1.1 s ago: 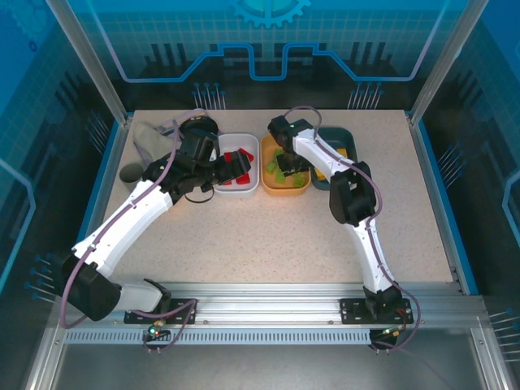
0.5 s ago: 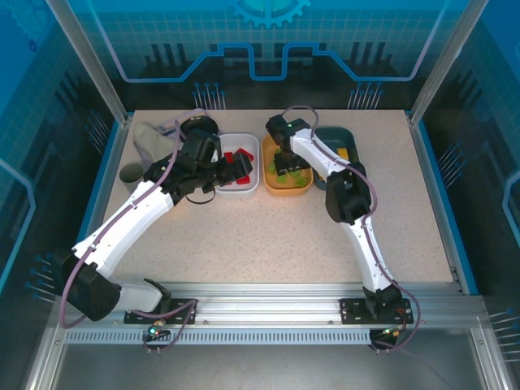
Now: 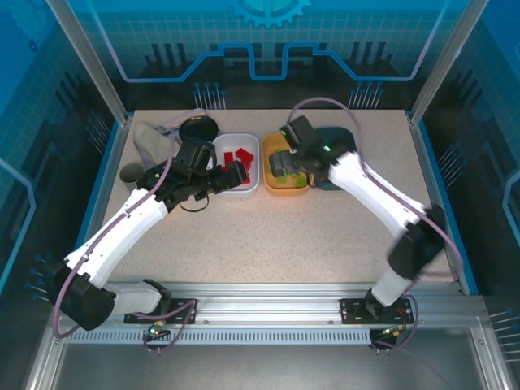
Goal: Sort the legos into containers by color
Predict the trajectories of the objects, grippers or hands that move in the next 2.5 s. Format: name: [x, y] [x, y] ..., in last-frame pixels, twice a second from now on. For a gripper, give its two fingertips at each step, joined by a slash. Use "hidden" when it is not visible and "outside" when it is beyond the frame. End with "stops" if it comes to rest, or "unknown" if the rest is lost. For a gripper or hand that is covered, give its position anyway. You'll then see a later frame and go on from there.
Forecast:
robot's left gripper: [214, 186]/[241, 175] [165, 213]/[197, 207] [154, 215]/[184, 213] [161, 195]/[189, 192] [164, 186]/[192, 183] [165, 183]/[192, 180]
robot's right gripper: [279, 164]/[309, 157] [326, 196]/[357, 196] [343, 197]/[373, 195] [345, 190]/[374, 188] [340, 184]/[367, 181] [340, 182]/[367, 180]

